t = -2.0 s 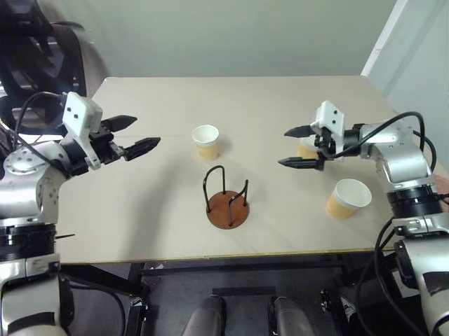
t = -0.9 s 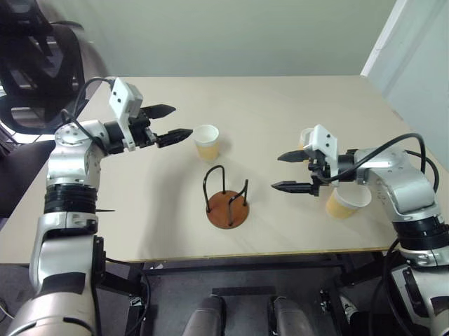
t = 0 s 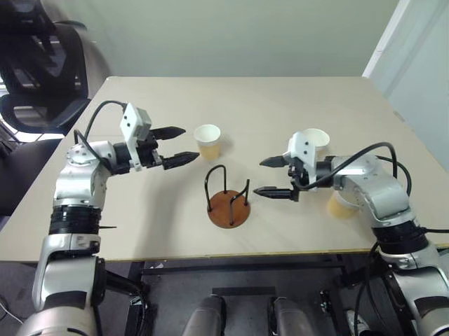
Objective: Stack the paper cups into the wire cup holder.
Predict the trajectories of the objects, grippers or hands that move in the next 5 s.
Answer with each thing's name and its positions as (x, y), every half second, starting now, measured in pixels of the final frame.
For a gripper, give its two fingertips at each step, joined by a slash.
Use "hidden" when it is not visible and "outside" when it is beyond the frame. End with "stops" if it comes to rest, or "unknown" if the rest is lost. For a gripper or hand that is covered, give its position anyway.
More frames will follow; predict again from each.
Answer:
wire cup holder with round wooden base: (227, 200) (227, 200) (224, 197) (222, 196) (222, 195) (218, 194) (217, 193) (217, 193) (219, 196) (234, 191) (241, 183)
left gripper: (186, 130)/(200, 154) (187, 130)/(201, 153) (186, 127)/(200, 150) (184, 126)/(199, 149) (183, 124)/(197, 148) (182, 123)/(196, 147) stops
right gripper: (260, 164)/(253, 191) (250, 163)/(245, 191) (244, 169)/(242, 183) (241, 177)/(241, 181) (240, 169)/(236, 185) (235, 165)/(230, 180) (235, 163)/(228, 178) (230, 169)/(228, 174) (232, 170)/(231, 174) (242, 162)/(241, 166) (248, 155)/(248, 159)

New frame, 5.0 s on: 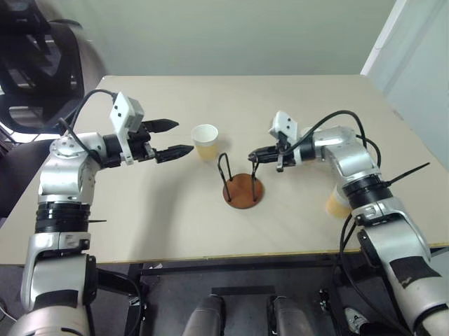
yellow and white paper cup: (312, 146) (312, 146) (312, 146) (312, 146) (312, 146) (312, 146) (314, 144) (317, 143) (318, 142) (311, 132) (290, 113)
left gripper: (179, 124)/(194, 147) (179, 124)/(194, 147) (179, 124)/(194, 147) (185, 122)/(200, 144) (189, 119)/(203, 142) (189, 121)/(203, 144) (195, 131)/(204, 156) (202, 141)/(206, 169) (206, 146)/(208, 176) (201, 155)/(203, 184) (198, 155)/(201, 183)
right gripper: (248, 155)/(248, 159) (254, 152)/(253, 156) (262, 146)/(259, 165) (302, 127)/(296, 146) (316, 126)/(313, 149) (316, 132)/(314, 154) (319, 137)/(318, 153) (320, 143)/(319, 151) (319, 146)/(319, 150) (312, 139)/(312, 144) (297, 117)/(295, 125)

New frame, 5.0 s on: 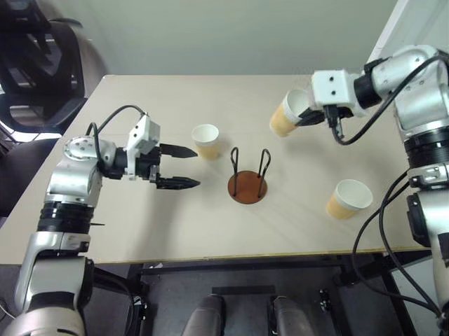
yellow and white paper cup: (290, 113) (269, 113) (260, 136) (259, 150) (255, 162) (251, 172) (253, 172) (253, 172) (253, 172) (253, 172) (256, 171)
left gripper: (198, 155)/(201, 183) (202, 150)/(204, 178) (202, 153)/(204, 180) (201, 153)/(203, 180) (201, 152)/(203, 180) (201, 152)/(203, 179) (191, 128)/(199, 156) (189, 124)/(188, 155) (196, 126)/(191, 156) (203, 128)/(195, 156) (208, 132)/(201, 155)
right gripper: (297, 117)/(295, 125) (278, 117)/(275, 127) (269, 139)/(267, 148) (268, 150)/(268, 161) (262, 148)/(269, 169) (252, 139)/(265, 177) (270, 102)/(262, 137) (279, 107)/(268, 141) (284, 108)/(274, 143) (287, 109)/(277, 144) (288, 108)/(277, 144)

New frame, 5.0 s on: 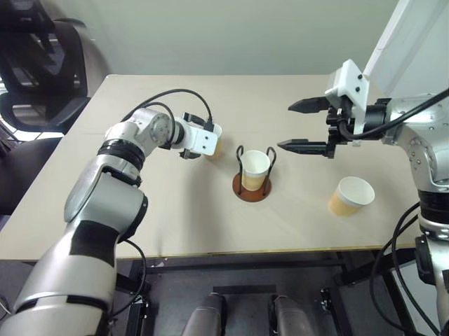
yellow and white paper cup: (209, 141) (206, 139) (205, 140) (215, 120) (231, 109) (258, 101) (261, 120) (262, 139) (259, 145) (254, 144) (256, 166)
left gripper: (208, 132)/(201, 155) (204, 137)/(201, 144) (201, 140)/(199, 145) (209, 123)/(208, 128) (223, 112)/(221, 119) (250, 104)/(248, 111) (251, 120)/(249, 127) (252, 137)/(249, 144) (248, 141)/(246, 148) (244, 140)/(241, 147) (254, 134)/(232, 158)
right gripper: (288, 108)/(277, 144) (288, 111)/(276, 147) (290, 110)/(279, 146) (296, 129)/(291, 165) (304, 142)/(302, 177) (309, 147)/(310, 182) (310, 150)/(311, 185) (311, 153)/(313, 188) stops

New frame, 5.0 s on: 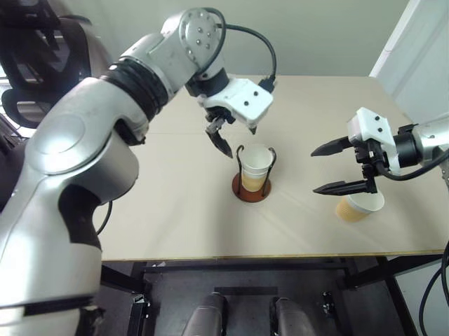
yellow and white paper cup: (358, 201) (358, 201) (358, 201) (357, 202) (354, 197) (346, 170) (338, 144) (291, 123) (262, 127) (256, 139) (256, 149)
left gripper: (254, 134)/(232, 158) (248, 117)/(240, 149) (239, 129)/(230, 161) (230, 141)/(221, 173) (222, 148)/(213, 179) (212, 153)/(205, 183) (202, 158)/(196, 187) stops
right gripper: (311, 155)/(313, 190) (321, 160)/(321, 195) (338, 174)/(341, 209) (355, 187)/(362, 222) (361, 194)/(369, 222) (355, 171)/(356, 190) (349, 148)/(343, 158) (303, 127)/(296, 140) (275, 130)/(270, 143) (269, 141)/(266, 153) (269, 151)/(267, 162)

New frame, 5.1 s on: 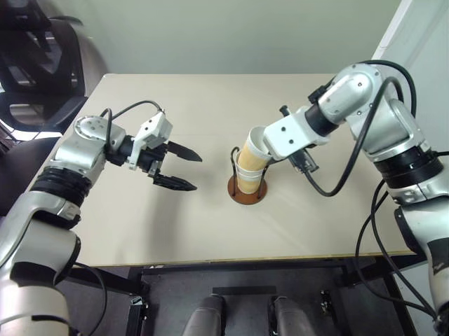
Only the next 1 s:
yellow and white paper cup: (256, 151) (255, 158) (253, 165)
left gripper: (202, 160)/(196, 188) (200, 144)/(200, 170) (191, 117)/(197, 139)
right gripper: (269, 153)/(267, 164) (277, 127)/(273, 152) (309, 107)/(296, 138)

